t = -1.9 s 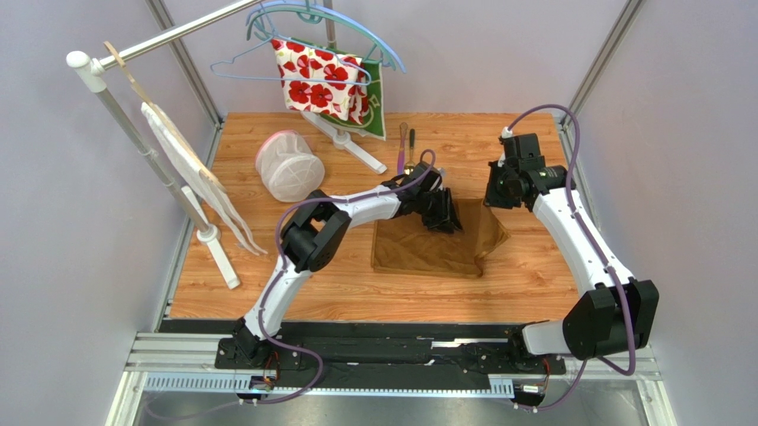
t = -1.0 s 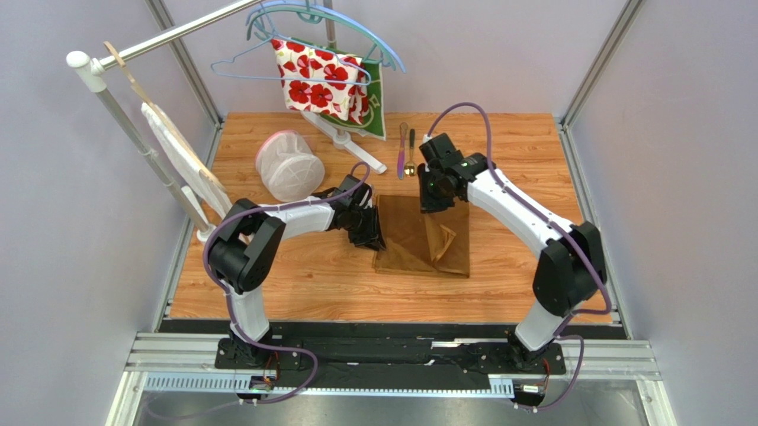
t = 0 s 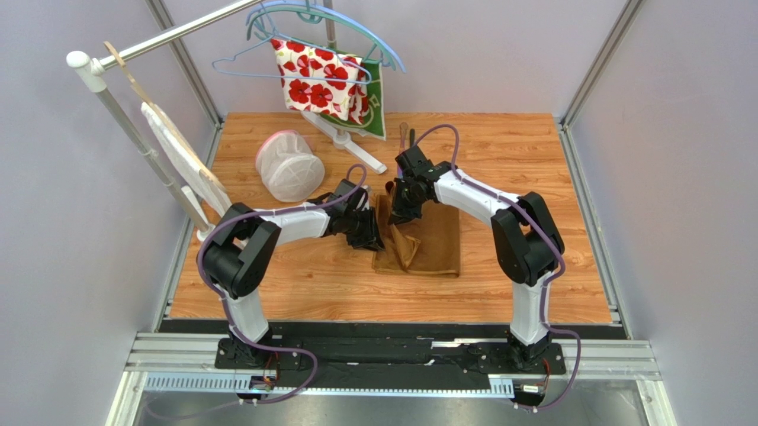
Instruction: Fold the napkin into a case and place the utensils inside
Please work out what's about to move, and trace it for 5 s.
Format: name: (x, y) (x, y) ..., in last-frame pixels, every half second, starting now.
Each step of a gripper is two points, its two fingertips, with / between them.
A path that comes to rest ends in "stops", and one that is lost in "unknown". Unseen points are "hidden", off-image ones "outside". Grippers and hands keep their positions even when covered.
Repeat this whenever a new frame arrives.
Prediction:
brown napkin: (416, 233) (413, 233) (411, 236) (411, 237) (402, 245) (396, 247) (396, 247) (411, 249) (422, 251) stops
robot's left gripper: (377, 249)/(383, 248) (370, 251)/(377, 250) (359, 232)/(370, 230) (408, 227)/(414, 227) (391, 252)/(396, 253) (359, 225)/(367, 226) (380, 231)/(382, 232) (393, 266)/(395, 266) (385, 242)/(389, 242) (373, 244)/(377, 244) (367, 247)/(378, 247)
robot's right gripper: (391, 223)/(391, 223) (379, 223)/(391, 227) (403, 201)/(419, 207) (427, 231)/(433, 233) (431, 244)/(436, 246) (434, 242)/(441, 244) (420, 260)/(425, 261) (441, 228)/(447, 230) (432, 244)/(444, 245) (426, 260)/(439, 263) (438, 280)/(452, 284)

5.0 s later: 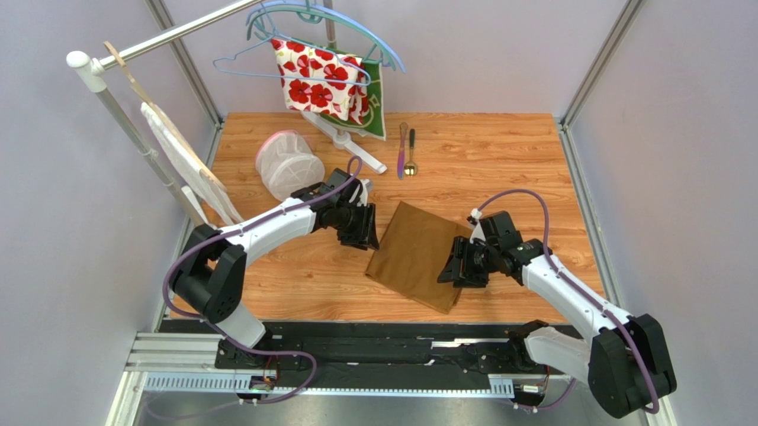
robot's left gripper: (367, 248)/(378, 248) (369, 256)/(381, 256) (367, 258)/(380, 258) (363, 261)/(377, 260) (362, 271)/(376, 269) (361, 283)/(373, 281) (364, 286)/(370, 284) stops
robot's right gripper: (439, 281)/(453, 284) (447, 251)/(461, 256) (435, 227)/(449, 229) (403, 222)/(416, 222) (426, 239)/(450, 241) (442, 291)/(462, 301) (441, 291)/(455, 302) (443, 292)/(454, 301) (446, 291)/(456, 298) (461, 298)/(474, 305) (451, 290)/(465, 296)

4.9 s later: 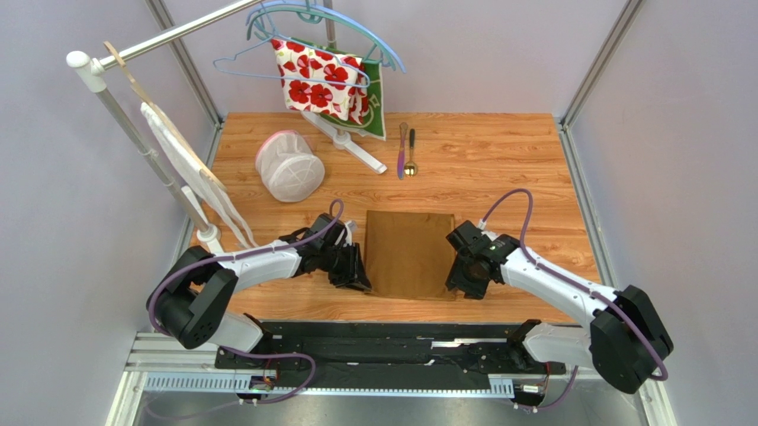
brown napkin: (410, 254) (410, 254) (407, 256) (410, 257) (411, 258) (412, 253) (413, 238) (409, 228) (409, 240) (410, 250) (410, 253)
robot's left gripper: (364, 289)/(371, 287) (364, 289)/(370, 288) (361, 289)/(373, 286) (364, 294)/(372, 292) (369, 290)/(369, 290) (378, 259)/(378, 259) (387, 182)/(387, 182) (387, 154)/(387, 154) (374, 208)/(374, 208) (373, 271)/(373, 271) (372, 281)/(372, 281)
robot's right gripper: (451, 289)/(465, 295) (447, 293)/(457, 297) (448, 293)/(449, 294) (451, 295)/(452, 296) (453, 294)/(454, 295) (455, 267)/(456, 267) (456, 182)/(458, 183) (445, 166)/(447, 166) (446, 205)/(447, 205) (448, 258)/(449, 258) (454, 280)/(455, 281)

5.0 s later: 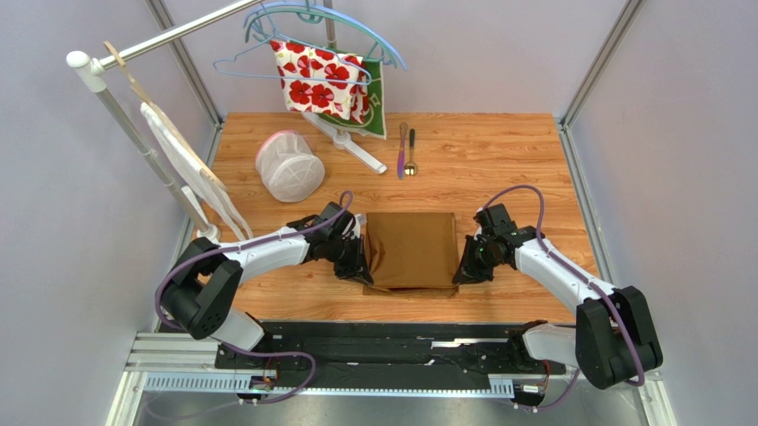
robot's right gripper: (454, 281)/(455, 281) (452, 287)/(453, 288) (448, 289)/(449, 290) (444, 291)/(451, 294) (441, 268)/(456, 273) (462, 276)/(469, 279) (467, 287)/(469, 287) (459, 286)/(460, 287) (460, 280)/(477, 287) (456, 290)/(463, 292) (453, 293)/(459, 295)

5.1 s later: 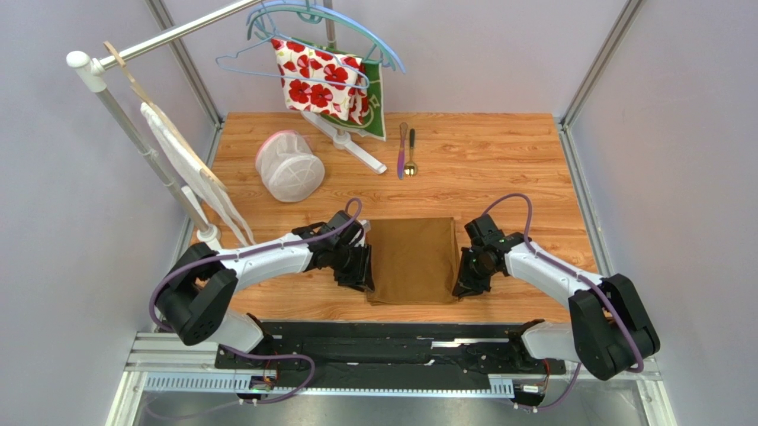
robot's left gripper: (364, 289)/(374, 289) (373, 291)/(373, 291) (377, 293)/(377, 293) (369, 271)/(377, 271) (377, 293)/(377, 293) (380, 262)/(382, 262) (377, 295)/(377, 295) (379, 273)/(383, 274) (380, 279)/(381, 279) (376, 290)/(376, 290) (373, 292)/(375, 293)
robot's right gripper: (454, 294)/(458, 295) (457, 287)/(457, 287) (462, 287)/(462, 287) (459, 282)/(476, 286) (455, 290)/(459, 291) (447, 255)/(462, 260) (439, 221)/(452, 226) (453, 227)/(471, 232) (462, 286)/(467, 288) (460, 295)/(465, 298) (457, 286)/(477, 295)

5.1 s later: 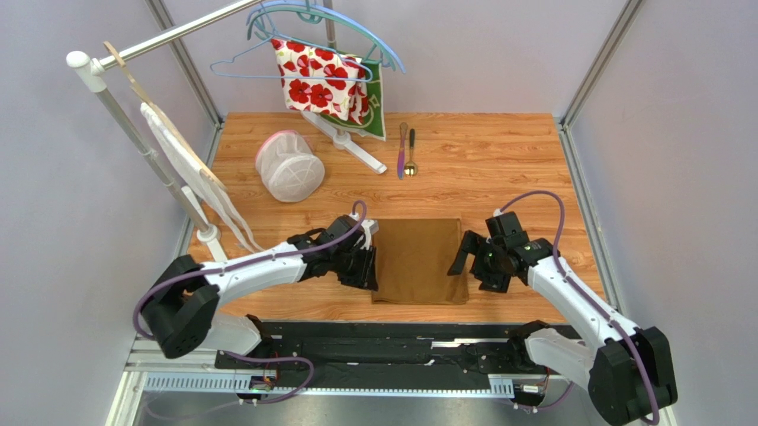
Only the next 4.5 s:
robot's left gripper: (371, 288)/(377, 289) (388, 279)/(390, 280) (385, 285)/(387, 285) (382, 288)/(384, 288) (385, 289)/(387, 289) (387, 289)/(388, 289) (379, 268)/(386, 267) (385, 259)/(387, 258) (385, 256)/(388, 254) (379, 255)/(384, 253)
robot's right gripper: (449, 274)/(479, 286) (391, 221)/(411, 228) (362, 240)/(378, 247) (357, 251)/(371, 259) (358, 248)/(371, 257) (352, 218)/(364, 227) (375, 191)/(390, 203) (384, 214)/(398, 228) (392, 209)/(402, 223) (415, 188)/(424, 203)

